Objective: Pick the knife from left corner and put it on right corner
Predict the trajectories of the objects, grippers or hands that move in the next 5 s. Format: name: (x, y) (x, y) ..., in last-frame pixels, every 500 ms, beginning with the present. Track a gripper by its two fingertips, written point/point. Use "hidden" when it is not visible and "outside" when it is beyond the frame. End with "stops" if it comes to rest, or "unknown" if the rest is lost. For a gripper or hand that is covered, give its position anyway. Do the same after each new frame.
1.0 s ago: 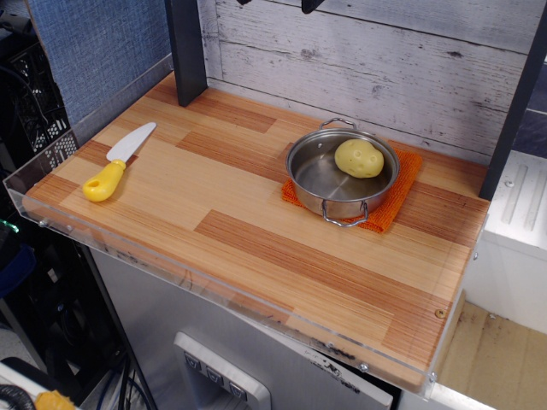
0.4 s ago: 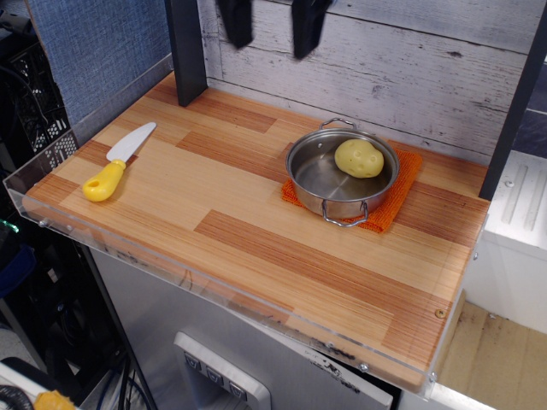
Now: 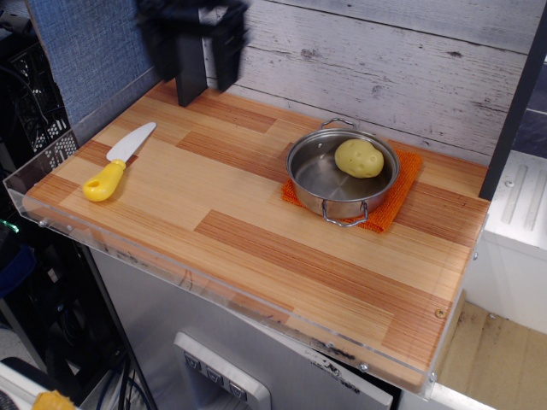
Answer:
toy knife with yellow handle: (119, 162) (119, 162) (119, 162) (119, 163) (120, 163) (120, 155) (150, 105) (237, 160) (323, 215) (353, 251) (371, 278)
black robot gripper: (167, 80)/(225, 91) (112, 131)/(168, 140) (58, 182)/(112, 190) (66, 185)/(114, 193) (80, 190)/(120, 198) (83, 183)/(119, 190) (109, 132)/(148, 141) (197, 197)/(240, 208) (285, 262)/(332, 275) (316, 296)/(364, 311) (338, 322)/(381, 340)

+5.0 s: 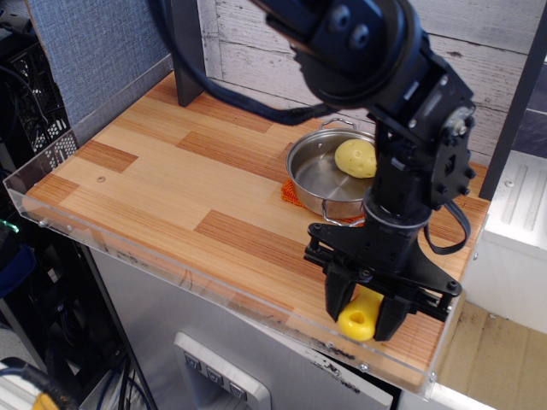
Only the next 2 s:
toy knife with yellow handle: (371, 278) (377, 292) stops
black robot gripper: (338, 322)/(381, 340) (344, 325)/(394, 346) (331, 278)/(409, 310) (255, 141)/(335, 156) (213, 90)/(282, 100)

